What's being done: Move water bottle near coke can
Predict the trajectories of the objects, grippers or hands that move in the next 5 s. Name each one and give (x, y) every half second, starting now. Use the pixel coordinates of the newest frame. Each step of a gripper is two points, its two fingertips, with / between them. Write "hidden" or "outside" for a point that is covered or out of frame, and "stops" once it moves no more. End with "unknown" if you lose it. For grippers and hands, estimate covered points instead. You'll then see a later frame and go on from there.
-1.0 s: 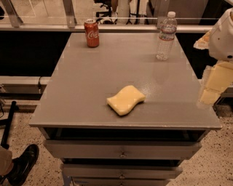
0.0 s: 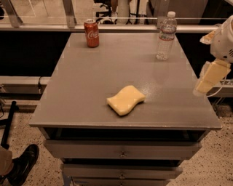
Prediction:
clear water bottle: (166, 37) (166, 37) (166, 37) (166, 37) (166, 37) (166, 37) (166, 37) (165, 33) (166, 25) (155, 23) (144, 21)
robot gripper: (197, 93)/(201, 40) (189, 80)/(201, 33) (180, 68)/(197, 25) (172, 57)/(192, 19) (166, 49)/(189, 16) (160, 47)/(182, 21) (154, 43)/(169, 26) (153, 37)/(161, 27) (154, 29)/(161, 20) (143, 28)/(151, 18) (132, 26)/(140, 16)

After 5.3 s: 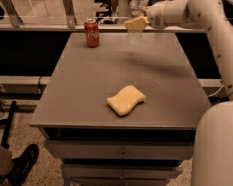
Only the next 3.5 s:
clear water bottle: (136, 19) (122, 23) (111, 25) (108, 26) (106, 27) (104, 28) stops
robot gripper: (125, 24)/(133, 14) (112, 27)/(119, 17) (100, 29)/(108, 19) (98, 28)/(105, 19) (95, 30)/(104, 19) (93, 33)/(102, 19) (93, 35)/(105, 18) (99, 35)/(114, 14)

